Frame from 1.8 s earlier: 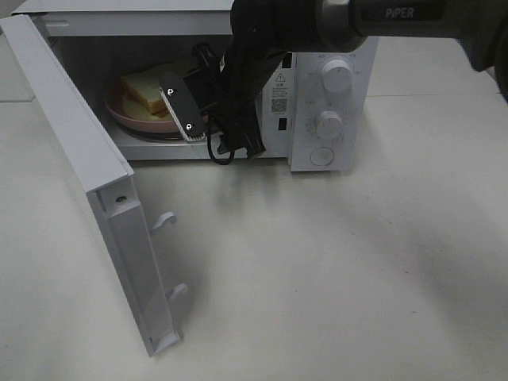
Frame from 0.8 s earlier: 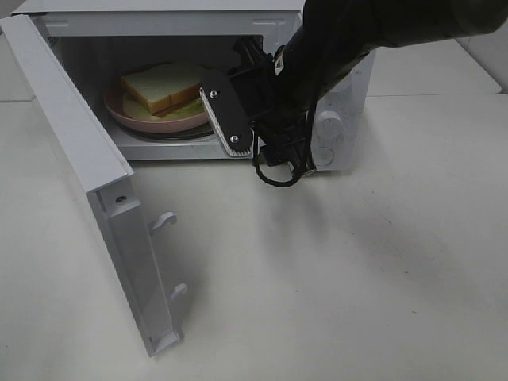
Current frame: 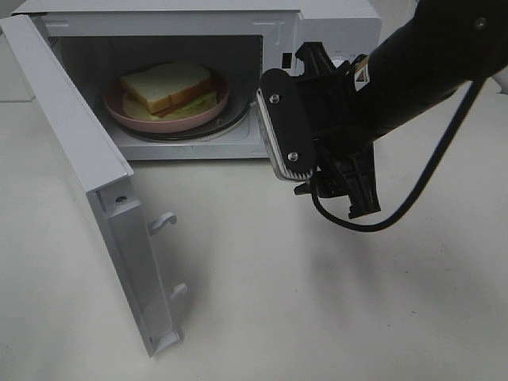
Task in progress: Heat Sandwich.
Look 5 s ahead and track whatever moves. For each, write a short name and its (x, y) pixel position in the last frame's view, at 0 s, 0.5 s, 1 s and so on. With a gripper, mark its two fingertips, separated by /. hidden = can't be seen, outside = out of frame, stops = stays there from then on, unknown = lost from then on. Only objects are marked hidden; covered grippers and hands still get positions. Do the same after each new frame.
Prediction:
right gripper: (294, 190)/(310, 136) (321, 194)/(340, 132) (347, 191)/(368, 118) (382, 198)/(414, 127) (445, 235)/(480, 175) outside outside outside outside outside outside

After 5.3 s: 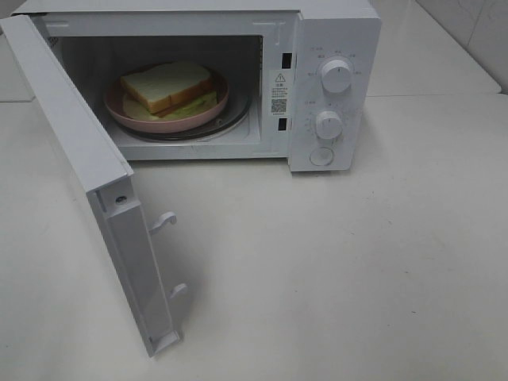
white microwave door: (87, 172) (87, 172) (87, 172) (87, 172) (87, 172) (90, 172) (107, 162) (137, 142) (154, 124) (161, 110) (163, 101)
left gripper: outside outside outside outside outside outside (83, 134)/(86, 147) (143, 123)/(147, 135) (187, 111)/(191, 122) (224, 99)/(228, 108) (249, 85)/(254, 92)

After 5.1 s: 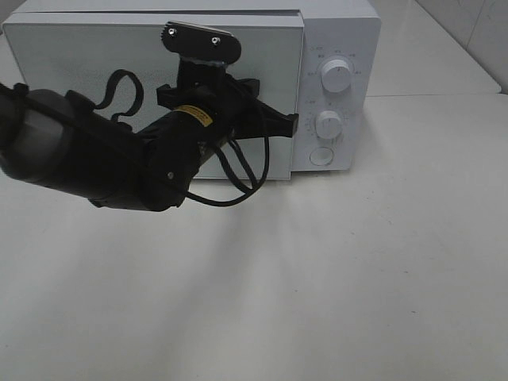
left gripper: (253, 82)/(259, 89) (272, 81)/(278, 87) (262, 93)/(272, 98) (207, 117)/(233, 123) (126, 148)/(177, 155) (45, 180)/(121, 187) outside outside outside outside outside

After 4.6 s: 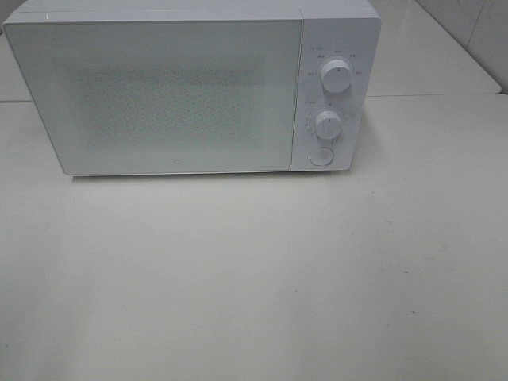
right gripper: outside outside outside outside outside outside outside outside (485, 68)/(497, 54) (420, 90)/(446, 82) (355, 112)/(396, 111)

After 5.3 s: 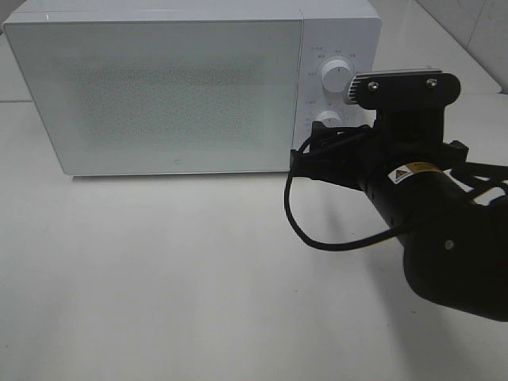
right gripper: (316, 125)/(365, 128) (311, 128)/(357, 129) (307, 122)/(352, 124) (301, 126)/(347, 127) (300, 124)/(345, 125) (303, 121)/(346, 124) (311, 121)/(342, 124) (314, 120)/(341, 126) (315, 119)/(341, 128) (318, 116)/(339, 132) (323, 114)/(334, 135)

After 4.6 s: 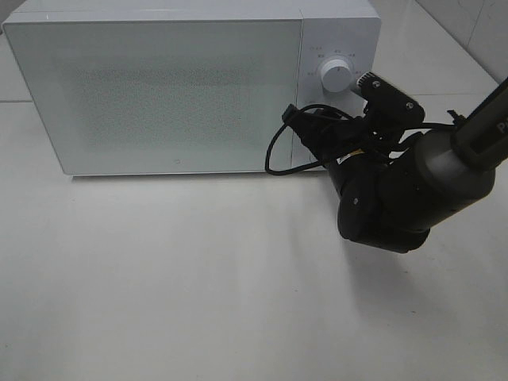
right gripper: (319, 115)/(339, 133) (323, 113)/(334, 135) (328, 113)/(328, 137) (331, 113)/(325, 137) (332, 113)/(325, 137) (327, 108)/(323, 141) (317, 101)/(319, 150) (313, 104)/(321, 158) (305, 142)/(327, 173) (305, 186)/(330, 190) outside

